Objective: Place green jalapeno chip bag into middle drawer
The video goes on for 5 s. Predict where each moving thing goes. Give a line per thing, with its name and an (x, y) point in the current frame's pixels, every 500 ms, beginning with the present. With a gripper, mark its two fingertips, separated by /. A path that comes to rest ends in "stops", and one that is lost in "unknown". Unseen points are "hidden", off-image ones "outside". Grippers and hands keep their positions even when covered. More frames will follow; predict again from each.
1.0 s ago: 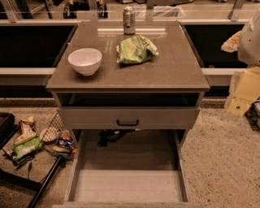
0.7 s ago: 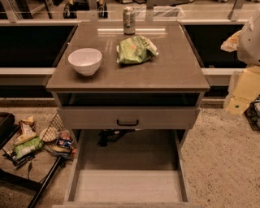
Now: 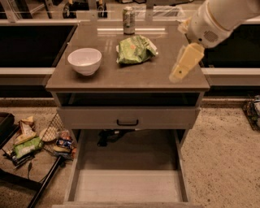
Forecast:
green jalapeno chip bag: (136, 50) (136, 50) (136, 50) (136, 50) (136, 50) (135, 51) (135, 51) (138, 38) (149, 21) (178, 8) (173, 1)
robot gripper with yellow fingers: (174, 81)/(171, 74) (149, 62)/(149, 56) (128, 53)/(130, 47) (118, 56)/(120, 49) (115, 57)/(117, 50) (119, 58)/(120, 52) (120, 58)/(121, 54) (123, 38)/(124, 34) (133, 17)/(133, 13) outside outside

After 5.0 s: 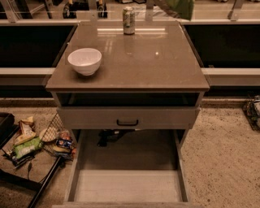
green jalapeno chip bag: (173, 1) (140, 26) (149, 77) (168, 136) (169, 165) (168, 166) (167, 166) (159, 172) (151, 177) stops
robot gripper with yellow fingers: outside (121, 15)/(121, 8) (146, 67)/(147, 61) (164, 126)/(165, 122) (165, 156)/(166, 153) (163, 157)/(164, 154) (162, 157)/(163, 154) (161, 160)/(163, 156) (160, 163)/(162, 158) (169, 164)/(172, 159) (193, 171)/(195, 163)

